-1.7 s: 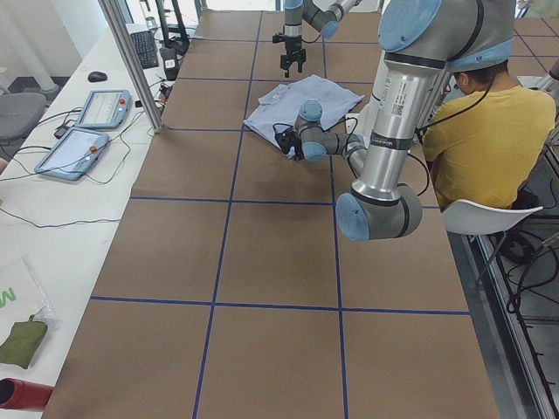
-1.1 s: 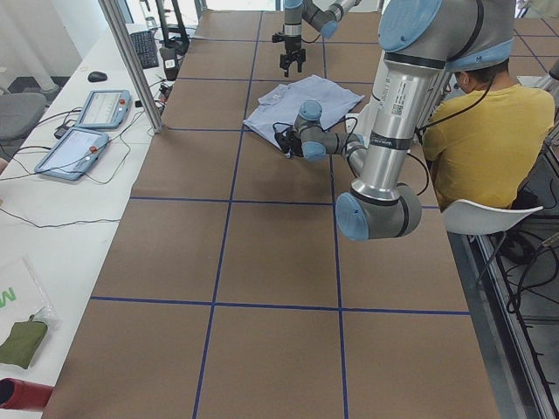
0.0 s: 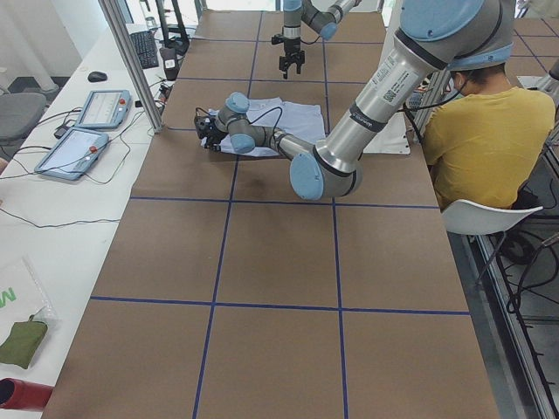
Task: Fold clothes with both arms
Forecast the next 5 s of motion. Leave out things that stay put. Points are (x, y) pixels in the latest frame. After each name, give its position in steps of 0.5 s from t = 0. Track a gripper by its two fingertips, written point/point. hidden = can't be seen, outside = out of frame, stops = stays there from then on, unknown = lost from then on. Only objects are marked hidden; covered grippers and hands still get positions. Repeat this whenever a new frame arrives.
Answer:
robot's left gripper: (206, 147)/(206, 147) (194, 148)/(193, 144) (205, 152)/(203, 133) (210, 152)/(208, 131) stops
robot's right gripper: (286, 79)/(298, 74) (281, 85)/(293, 81) (292, 102)/(301, 98) (301, 119)/(311, 114) (301, 120)/(310, 116) (304, 118)/(305, 118) (305, 108)/(305, 107) (304, 102)/(304, 102) (300, 103)/(306, 101) (301, 105)/(313, 103) (299, 109)/(311, 108)

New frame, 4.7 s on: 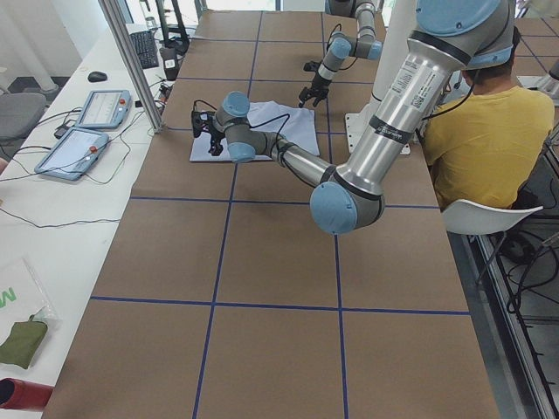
robot's left gripper: (210, 152)/(208, 130) (211, 151)/(208, 129) (211, 151)/(208, 129) (211, 151)/(208, 130) (211, 151)/(208, 129) (213, 148)/(209, 126) (236, 142)/(230, 120) (241, 141)/(234, 120) stops
robot's right gripper: (300, 107)/(313, 106) (298, 110)/(310, 109) (298, 112)/(308, 111) (301, 112)/(302, 112) (300, 112)/(301, 112) (301, 113)/(301, 113) (304, 112)/(304, 112) (301, 110)/(309, 109) (303, 112)/(315, 109) stops

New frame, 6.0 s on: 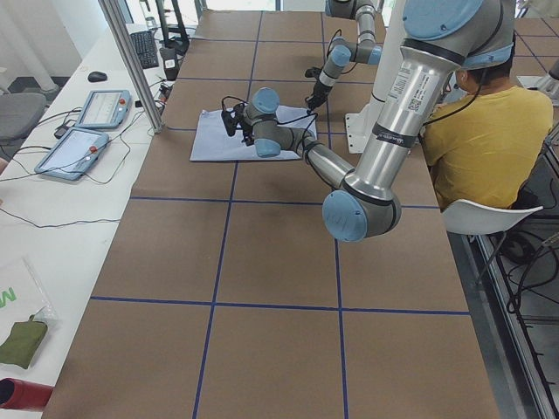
light blue shirt: (255, 133) (255, 133) (255, 133) (255, 133) (255, 133) (259, 132) (263, 131) (267, 129) (262, 131) (254, 134) (245, 135)
robot's left gripper: (243, 141)/(236, 120) (265, 145)/(256, 126) (306, 150)/(296, 135) (321, 158)/(311, 143) (322, 160)/(312, 147) (316, 154)/(314, 152) (321, 141)/(321, 140) (324, 120)/(323, 120) (291, 112)/(291, 112) (264, 121)/(264, 121) (237, 130)/(237, 130)
robot's right gripper: (308, 114)/(309, 113) (309, 112)/(309, 112) (309, 111)/(310, 111) (310, 111)/(310, 111) (310, 111)/(310, 111) (309, 111)/(310, 111) (313, 106)/(313, 106) (311, 87)/(312, 87) (278, 87)/(279, 87) (255, 96)/(256, 96) (239, 102)/(240, 102)

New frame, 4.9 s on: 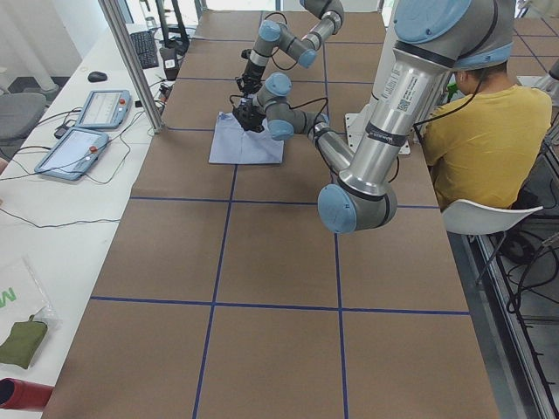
light blue shirt: (247, 135) (239, 133) (233, 131) stops
robot's left gripper: (244, 128)/(244, 127) (226, 137)/(226, 137) (214, 143)/(214, 143) (201, 157)/(196, 148) (201, 160)/(193, 141) (214, 174)/(215, 153) (213, 204)/(224, 182) (211, 227)/(227, 206) (204, 231)/(221, 210) (220, 230)/(236, 208) (237, 233)/(251, 209)
robot's right gripper: (243, 100)/(243, 100) (230, 105)/(231, 105) (222, 105)/(225, 106) (208, 97)/(219, 99) (203, 88)/(219, 89) (218, 75)/(229, 71) (234, 50)/(238, 44) (242, 31)/(243, 24) (247, 21)/(249, 14) (258, 17)/(260, 10) (270, 21)/(270, 15)

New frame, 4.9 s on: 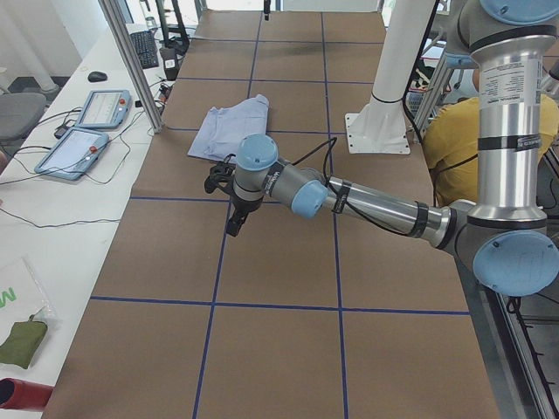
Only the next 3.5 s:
robot's left gripper: (234, 232)/(248, 208) (236, 238)/(250, 214) (224, 267)/(242, 243) (224, 273)/(242, 248) (226, 274)/(243, 249) (224, 272)/(241, 247) (222, 269)/(240, 245) (221, 267)/(240, 244)

